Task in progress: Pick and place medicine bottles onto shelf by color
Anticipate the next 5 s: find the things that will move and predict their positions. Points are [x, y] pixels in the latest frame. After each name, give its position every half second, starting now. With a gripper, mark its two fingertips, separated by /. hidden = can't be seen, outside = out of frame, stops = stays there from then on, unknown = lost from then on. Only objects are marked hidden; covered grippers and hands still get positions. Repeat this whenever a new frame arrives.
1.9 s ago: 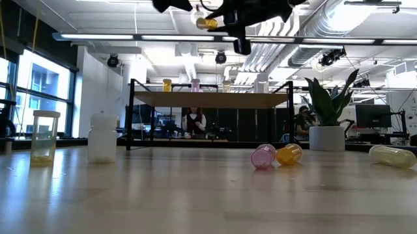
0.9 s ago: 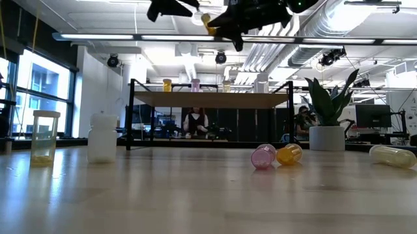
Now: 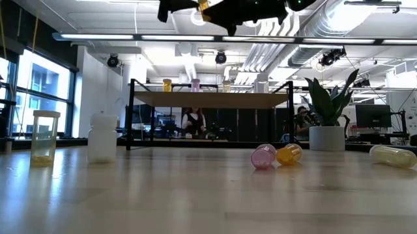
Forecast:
orange medicine bottle: [205, 9] [204, 8] [203, 6] [200, 6] [186, 9] [172, 12] [164, 23] [165, 47] [165, 70] [165, 81] [164, 82]
robot's left gripper: [199, 4]/outside [205, 3]/outside [204, 2]/outside [205, 1]/outside [203, 4]/outside [181, 2]/outside [167, 28]/[170, 25] [165, 63]/[169, 61] [167, 76]/[171, 75] [168, 78]/[172, 77] [166, 81]/[171, 80]
robot's right gripper: [203, 12]/[203, 16] [200, 7]/[200, 12] [200, 8]/[200, 13] [200, 8]/[200, 13] [200, 9]/[200, 16] [206, 9]/[207, 19] [211, 9]/[213, 19] stops

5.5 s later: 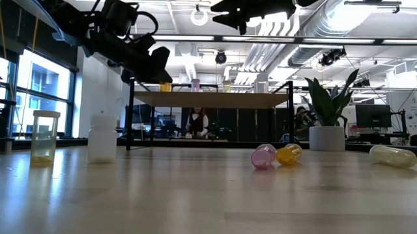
robot's left gripper: [166, 83]/[172, 81] [166, 78]/[173, 76] [167, 71]/[175, 67] [159, 42]/[167, 36] [151, 1]/outside [151, 23]/[150, 13] [150, 20]/[146, 9] [150, 19]/[146, 7] [150, 19]/[146, 7] [150, 24]/[149, 11] [150, 27]/[150, 13]
robot's right gripper: [211, 10]/[213, 19] [211, 10]/[213, 19] [211, 10]/[213, 19] [215, 7]/[217, 17] [220, 3]/[221, 18] [224, 14]/[232, 31] [263, 36]/[276, 47] [314, 47]/[325, 52] [356, 56]/[360, 57] [401, 72]/[410, 77] outside

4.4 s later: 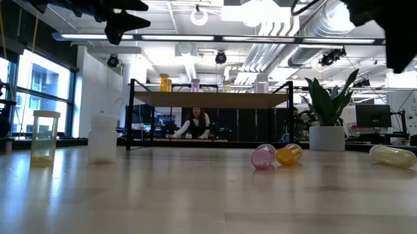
robot's left gripper: [150, 24]/[148, 10] [150, 27]/[150, 13] [150, 27]/[150, 14] [150, 27]/[150, 13] [150, 27]/[150, 13] [150, 27]/[150, 13] [150, 27]/[150, 13] [152, 21]/[152, 7] [152, 21]/[152, 8] [153, 18]/[151, 7] [148, 17]/[142, 3]
robot's right gripper: [393, 70]/[400, 74] outside outside outside outside outside outside outside outside [382, 69]/[391, 73] [293, 25]/[300, 33]

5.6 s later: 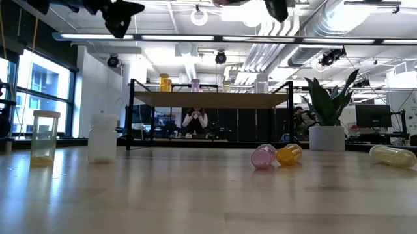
pink medicine bottle: [221, 1] hidden hidden hidden [201, 0] [202, 1] [202, 1] [200, 0] [198, 0] [197, 0] hidden
robot's left gripper: [143, 6]/outside outside outside outside [203, 0]/outside [203, 2]/outside [203, 9]/outside [202, 7]/outside [202, 3]/outside outside outside
robot's right gripper: outside/[219, 3] outside outside outside outside outside/[200, 3] outside/[201, 0] outside outside/[195, 0] outside/[195, 0] outside

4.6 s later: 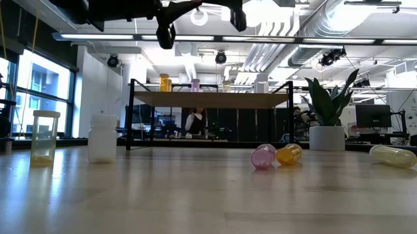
pink medicine bottle: [197, 0] hidden hidden hidden [197, 1] [196, 3] [197, 7] [196, 12] [195, 21] stops
robot's left gripper: outside outside outside outside [201, 4]/outside [200, 10]/[199, 3] [200, 12]/[200, 7] [197, 22]/[198, 19] [196, 32]/[197, 28] stops
robot's right gripper: outside/[195, 0] outside outside outside/[195, 4] outside/[201, 7] outside outside outside outside [196, 0]/[195, 11] [193, 8]/[193, 19]

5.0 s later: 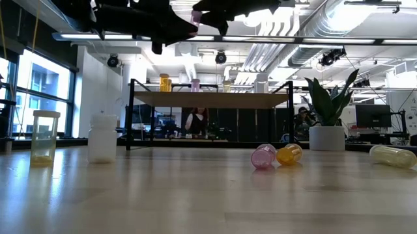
pink medicine bottle: [195, 23] [195, 23] [195, 24] [197, 27] [204, 33] [204, 44] [196, 64] [191, 74] [193, 83] stops
robot's left gripper: [196, 34]/[197, 30] [195, 34]/[197, 31] [195, 34]/[197, 30] [192, 47]/[196, 39] [175, 29]/[182, 20] [159, 11]/[165, 2] [158, 17]/[165, 9] stops
robot's right gripper: [193, 8]/[193, 19] [192, 9]/[192, 19] [192, 11]/[192, 17] [194, 15]/[194, 21] [201, 24]/[203, 29] [201, 37]/[204, 41] [192, 54]/[196, 57] [185, 65]/[190, 67] [186, 75]/[191, 76] stops

